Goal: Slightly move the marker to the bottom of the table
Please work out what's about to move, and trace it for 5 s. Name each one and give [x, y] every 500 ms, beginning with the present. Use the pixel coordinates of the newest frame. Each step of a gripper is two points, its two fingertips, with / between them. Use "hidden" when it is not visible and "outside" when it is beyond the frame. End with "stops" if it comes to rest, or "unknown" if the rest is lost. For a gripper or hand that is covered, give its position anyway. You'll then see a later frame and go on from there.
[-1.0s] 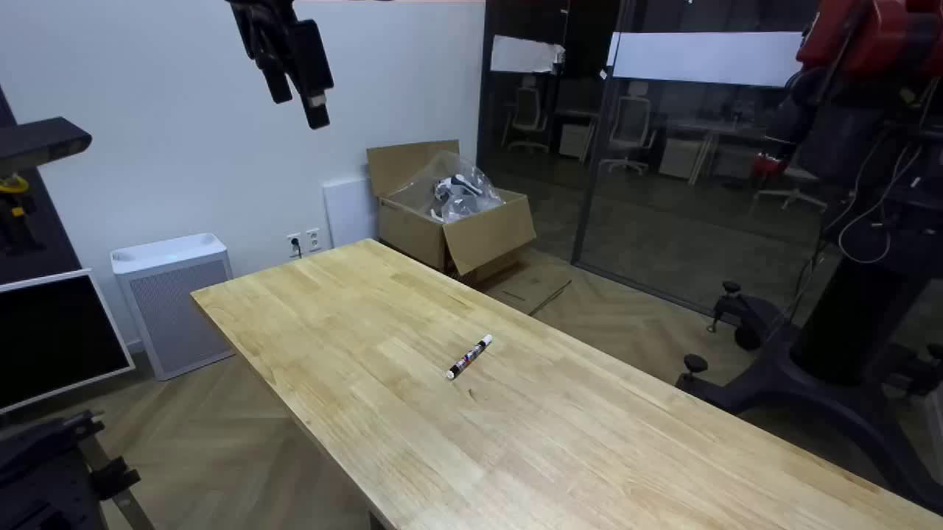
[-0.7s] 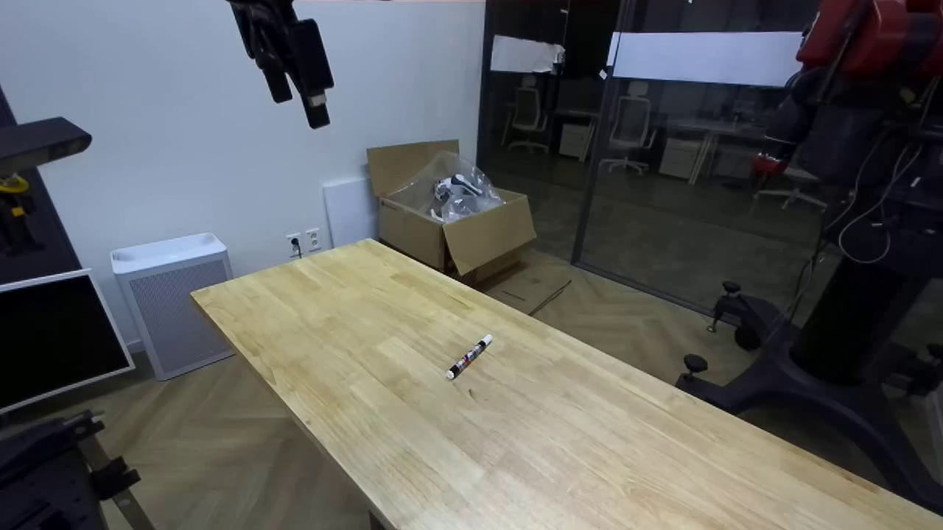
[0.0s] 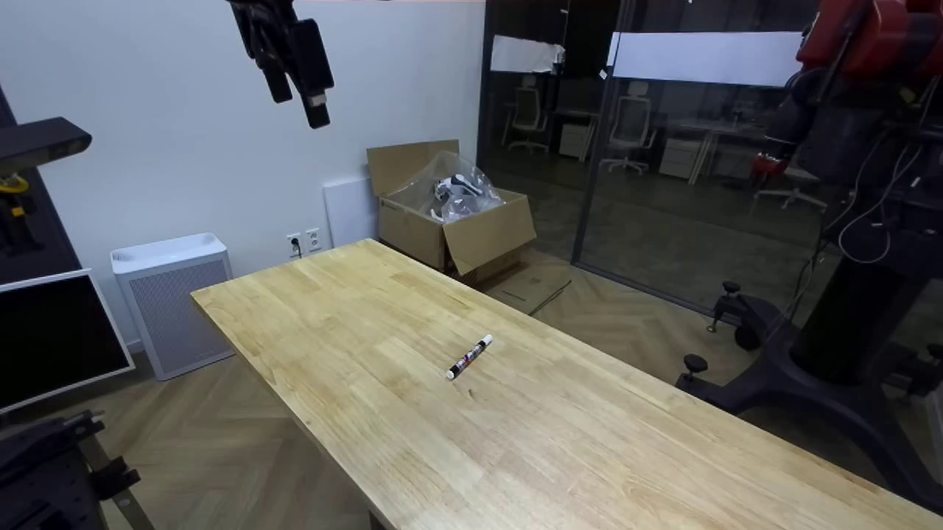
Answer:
gripper: [321, 122]/[286, 99] [354, 142]/[317, 120] [417, 206]/[371, 182] [482, 217]/[433, 207] [479, 227]/[432, 216] [495, 276]/[448, 264] [486, 293]/[447, 277] [481, 301]/[442, 286] [478, 314]/[440, 304] [476, 326]/[439, 314] [467, 345]/[433, 325]

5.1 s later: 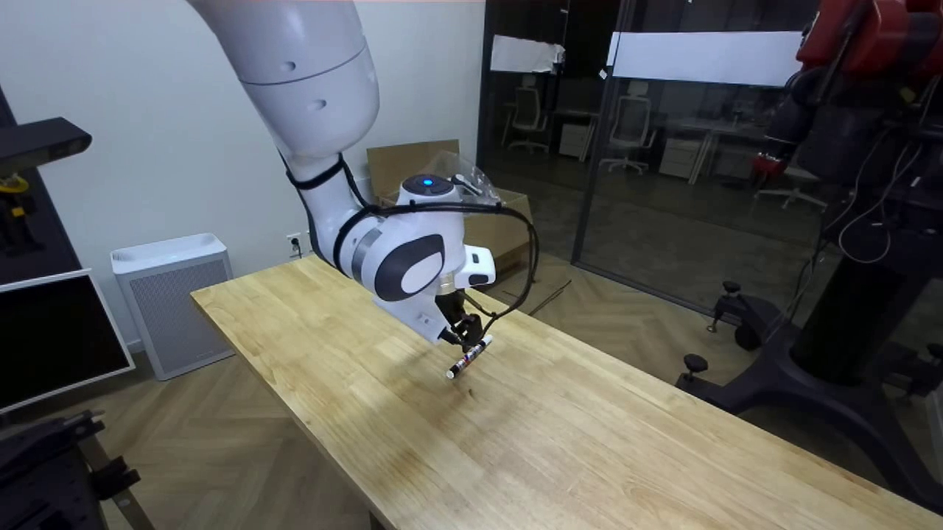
black and white marker: [470, 356] [470, 356] [470, 356] [470, 356] [470, 356] [471, 356] [473, 356] [478, 358] [481, 359] [473, 365] [432, 391]
gripper: [467, 348]/[433, 326] [469, 366]/[436, 340] [462, 385]/[427, 358] [468, 389]/[431, 363] [491, 386]/[451, 366] [496, 367]/[456, 349] [494, 371]/[460, 355] [485, 370]/[471, 364] [485, 366]/[477, 363] [472, 372]/[466, 367] [433, 397]/[429, 389]

